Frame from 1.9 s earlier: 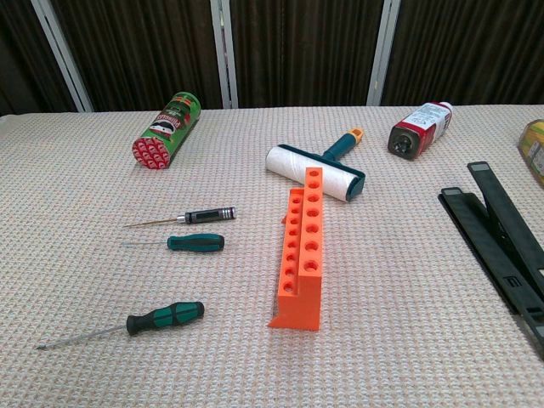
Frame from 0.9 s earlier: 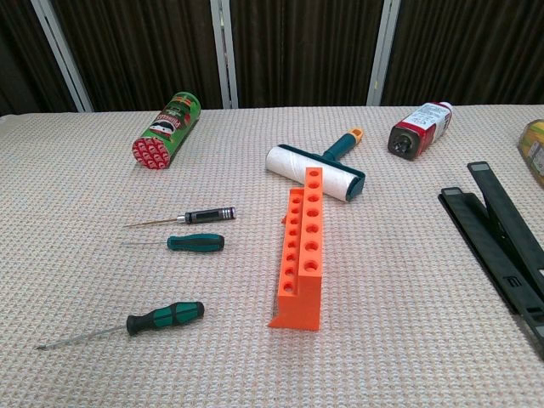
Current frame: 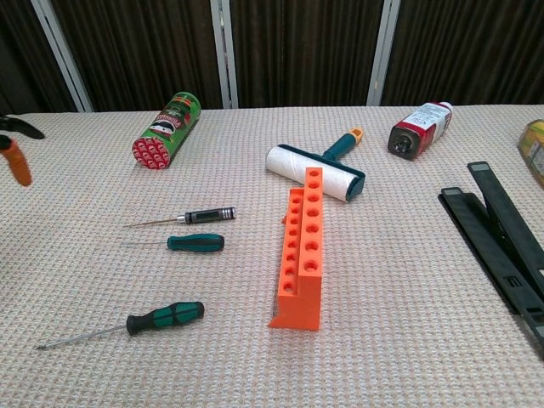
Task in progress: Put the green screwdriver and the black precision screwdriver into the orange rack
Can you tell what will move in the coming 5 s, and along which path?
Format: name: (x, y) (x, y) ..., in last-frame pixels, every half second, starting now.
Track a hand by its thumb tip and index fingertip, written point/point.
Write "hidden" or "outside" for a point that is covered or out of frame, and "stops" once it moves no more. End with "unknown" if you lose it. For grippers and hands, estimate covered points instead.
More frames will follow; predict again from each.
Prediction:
small green screwdriver: (185, 243) (185, 243) (185, 243) (185, 243) (187, 242) (198, 227) (226, 156) (275, 86) (313, 91) (327, 95) (331, 102)
five-fingered robot hand: (0, 206)/(26, 184) (120, 217)/(140, 200) (179, 240)/(194, 218) (199, 249)/(209, 229) (204, 248)/(212, 230) (215, 232)/(221, 214) (236, 142)/(240, 128) (280, 58)/(283, 49) (320, 63)/(320, 56) (334, 68)/(333, 63) (340, 77)/(338, 71)

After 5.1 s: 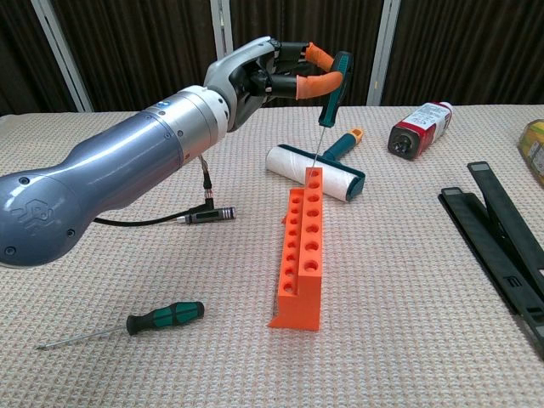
small green screwdriver: (332, 104) (336, 104) (338, 110) (338, 124) (339, 145) (343, 171) (350, 187) (348, 197) (338, 197) (328, 194) (336, 197)
orange rack: (302, 252) (302, 252) (302, 252) (304, 255) (316, 265) (321, 274) (321, 278) stops
five-fingered robot hand: (341, 78)/(339, 72) (346, 79)/(344, 73) (348, 84)/(347, 78) (346, 100)/(345, 91) (336, 123)/(336, 105) (335, 154)/(335, 130) (344, 171)/(345, 145) (345, 169)/(350, 131) (337, 139)/(356, 77) (272, 107)/(298, 72) (141, 156)/(150, 159)

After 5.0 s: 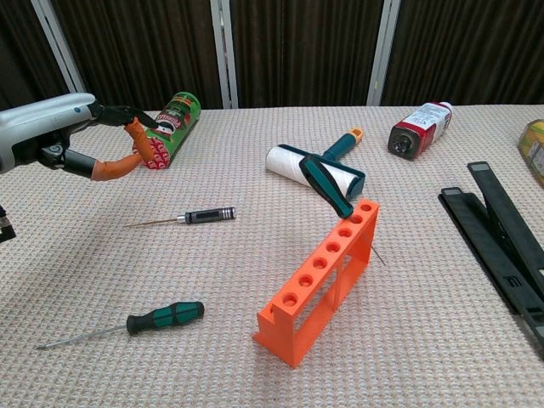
small green screwdriver: (336, 197) (336, 197) (337, 198) (345, 200) (356, 202) (358, 199) (365, 204) stops
five-fingered robot hand: (141, 156)/(150, 159) (183, 140)/(210, 122) (296, 130)/(328, 124) (332, 111)/(365, 111) (354, 107)/(388, 109) (376, 92)/(409, 95) (366, 63)/(401, 67) (311, 70)/(345, 80) (213, 127)/(226, 142) (178, 196)/(178, 185) (207, 208)/(208, 194)

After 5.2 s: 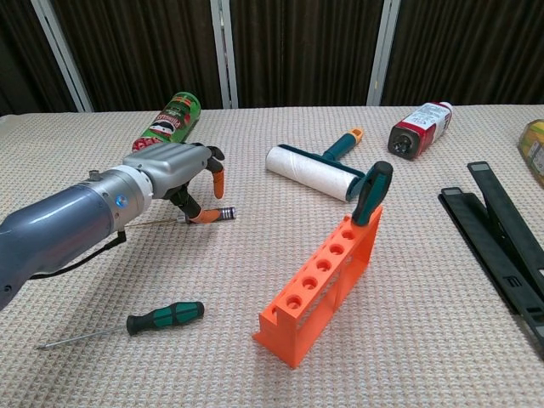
black precision screwdriver: (196, 218) (196, 218) (197, 214) (212, 199) (243, 167) (281, 136) (312, 139) (327, 166) (330, 189) (315, 212) (304, 232)
five-fingered robot hand: (218, 213)/(219, 197) (216, 223)/(224, 204) (217, 221)/(223, 206) (229, 200)/(234, 188) (254, 155)/(264, 143) (284, 111)/(304, 99) (312, 109)/(336, 95) (331, 139)/(353, 124) (335, 160)/(358, 145) (316, 188)/(338, 172) (299, 212)/(321, 196)

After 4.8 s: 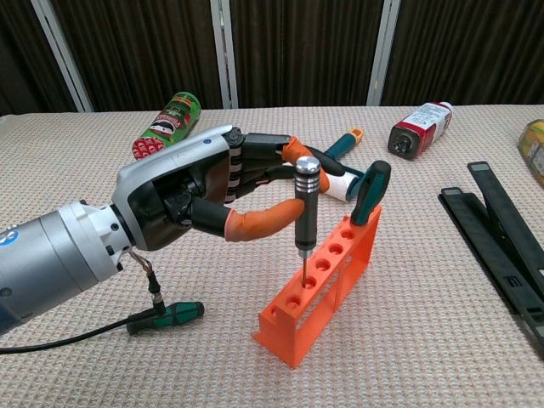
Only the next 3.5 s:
black precision screwdriver: (306, 226) (301, 241) (304, 257) (307, 263) (305, 264) (303, 262) (303, 268) (302, 267)
five-fingered robot hand: (303, 205)/(325, 189) (294, 222)/(315, 207) (299, 241)/(319, 225) (305, 249)/(325, 234) (301, 253)/(320, 239) (298, 251)/(316, 237) (290, 233)/(331, 148) (210, 181)/(252, 116)

